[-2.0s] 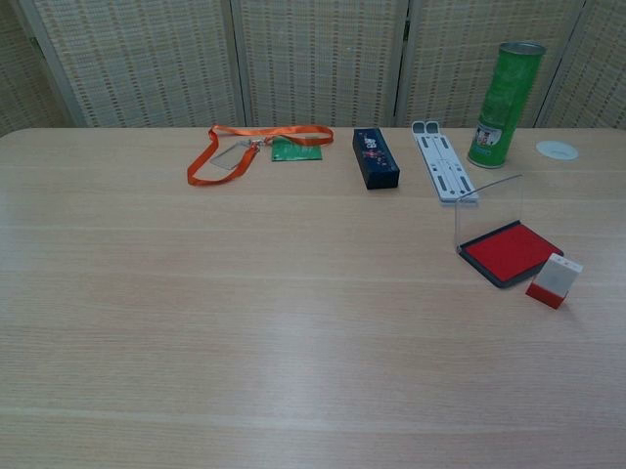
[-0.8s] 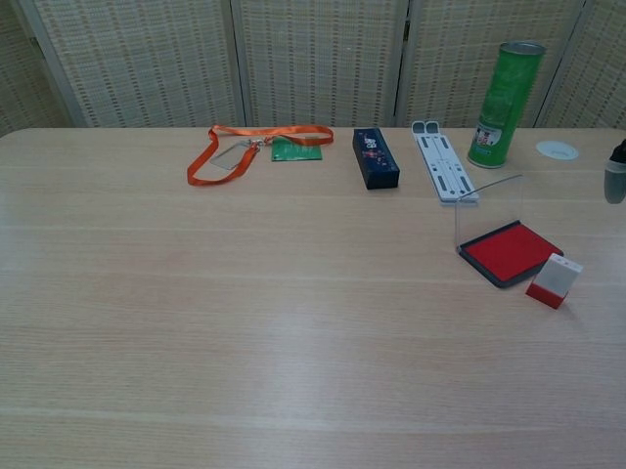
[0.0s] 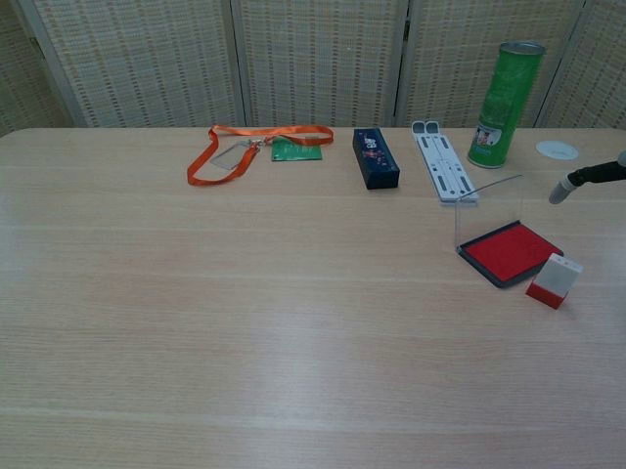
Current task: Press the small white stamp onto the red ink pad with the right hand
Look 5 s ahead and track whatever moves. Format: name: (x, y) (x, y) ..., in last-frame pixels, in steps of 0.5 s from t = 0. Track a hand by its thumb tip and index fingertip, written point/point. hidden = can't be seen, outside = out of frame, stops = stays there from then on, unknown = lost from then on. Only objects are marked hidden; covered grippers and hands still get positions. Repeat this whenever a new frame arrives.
small white stamp with red base: (554, 281) (554, 281) (554, 281) (554, 281) (554, 281) (553, 281) (553, 280) (553, 280) (553, 281) (554, 267) (562, 243)
right hand: (624, 266)/(553, 201) (612, 277)/(536, 228) (590, 280)/(526, 243) (584, 281)/(522, 248) (582, 284)/(527, 254) (585, 282)/(534, 253) (579, 280)/(538, 257) (579, 282)/(540, 259) (577, 282)/(545, 261) (578, 268)/(550, 246) (585, 244)/(560, 222)

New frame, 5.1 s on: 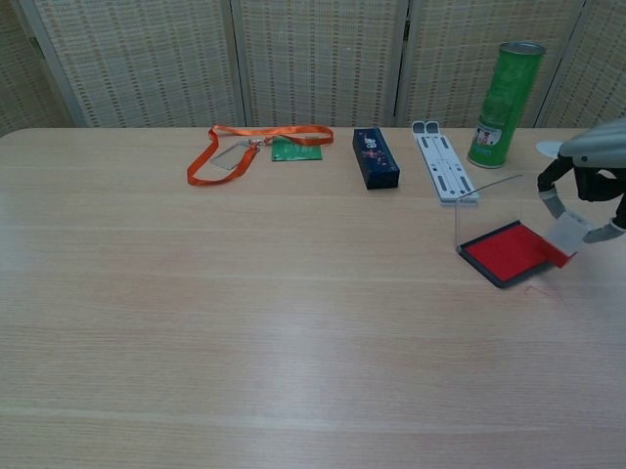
small white stamp with red base: (564, 238) (534, 235) (524, 240) (525, 242) (531, 236) (546, 247) (550, 286) (542, 300) (546, 303) (549, 306) (546, 309)
right hand: (586, 239)/(562, 217) (555, 235)/(534, 215) (542, 239)/(522, 220) (543, 243)/(524, 223) (550, 237)/(529, 215) (569, 248)/(543, 224) (574, 286)/(545, 262) (564, 301)/(536, 278) (569, 303)/(541, 279) (579, 303)/(524, 269) (594, 281)/(497, 217)

